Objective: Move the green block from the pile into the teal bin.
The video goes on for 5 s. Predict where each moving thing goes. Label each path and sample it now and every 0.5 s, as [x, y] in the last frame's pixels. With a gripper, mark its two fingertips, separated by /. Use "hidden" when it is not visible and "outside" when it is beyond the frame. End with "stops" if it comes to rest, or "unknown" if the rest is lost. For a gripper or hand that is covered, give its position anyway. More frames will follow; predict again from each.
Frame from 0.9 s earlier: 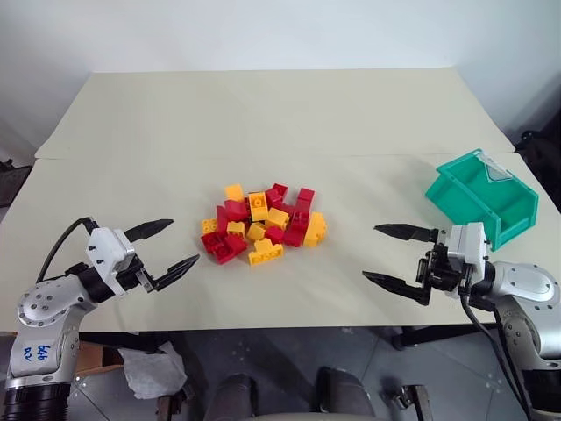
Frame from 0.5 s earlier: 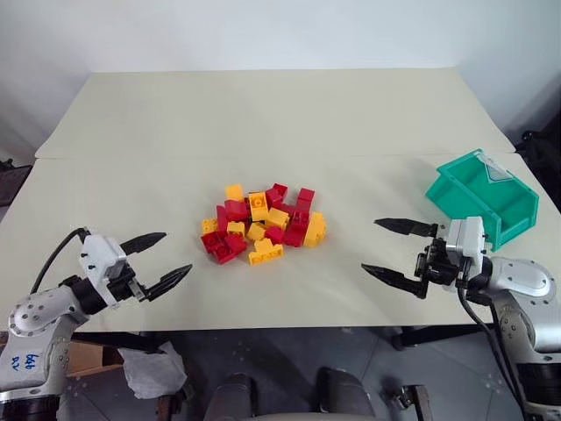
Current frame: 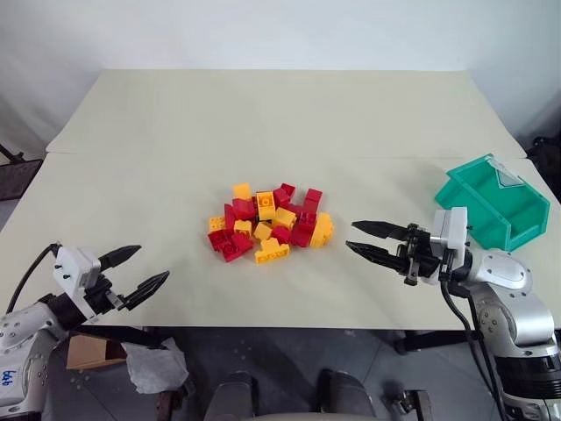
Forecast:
green block: hidden hidden hidden hidden [263, 210] [259, 210] [264, 210] [263, 210] [265, 209] [265, 208] [310, 198]
yellow rectangular block: [266, 205] [266, 205] [266, 203] [257, 193] [251, 184] [248, 183] [253, 183] [252, 183] [253, 182] [253, 182] hidden
small yellow block: [242, 192] [242, 192] [243, 191] [233, 184] [226, 178] [223, 178] [228, 177] [227, 177] hidden hidden hidden
red sloped block: [244, 209] [244, 209] [244, 206] [233, 197] [225, 190] [222, 189] [226, 190] hidden hidden hidden [230, 190]
red square block: [230, 251] [230, 251] hidden hidden [228, 253] [222, 262] [226, 262] stops
red square block: [242, 243] [242, 243] [244, 241] [242, 242] [241, 246] [242, 261] [246, 260] stops
small yellow block: [243, 228] [243, 228] [245, 228] [243, 228] [242, 230] [239, 241] [242, 239] stops
yellow stepped block: [272, 251] [272, 251] [274, 251] [272, 251] [271, 251] [278, 256] [282, 255] stops
left gripper: [141, 246]/[170, 272] [204, 258]/[214, 269] [262, 244]/[262, 247] [254, 220]/[254, 222] [252, 208]/[251, 211] [260, 232]/[260, 235] [190, 219]/[203, 239] [215, 201]/[231, 230] [258, 193]/[272, 219] [262, 196]/[272, 215] [311, 181]/[315, 205]
right gripper: [352, 224]/[345, 242] [379, 226]/[367, 260] [394, 228]/[376, 271] [387, 224]/[364, 266] [378, 224]/[353, 265] [377, 233]/[352, 272] [376, 223]/[352, 263] [375, 223]/[352, 263] [375, 223]/[350, 264] [375, 223]/[348, 262] [396, 232]/[365, 269]

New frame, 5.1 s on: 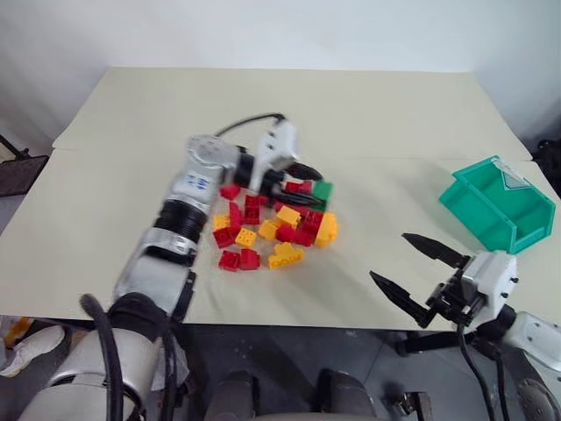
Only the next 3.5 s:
green block: [321, 196] [365, 246] [355, 255] [355, 255] [357, 250] [361, 249] [438, 215] [529, 171]
red sloped block: [230, 190] [225, 189] hidden [222, 189] [225, 189] [224, 189] [222, 190] [218, 191]
left gripper: [323, 177]/[325, 203] [372, 223]/[373, 248] [346, 175]/[345, 218] [209, 196]/[222, 235] [213, 250]/[223, 291] [223, 239]/[232, 282] [258, 220]/[270, 261] [299, 198]/[314, 239]
right gripper: [401, 234]/[369, 271] [420, 245]/[383, 281] [405, 232]/[373, 270] [364, 232]/[352, 275] [352, 233]/[338, 268] [346, 239]/[337, 261] [419, 208]/[412, 217] [508, 168]/[501, 167]

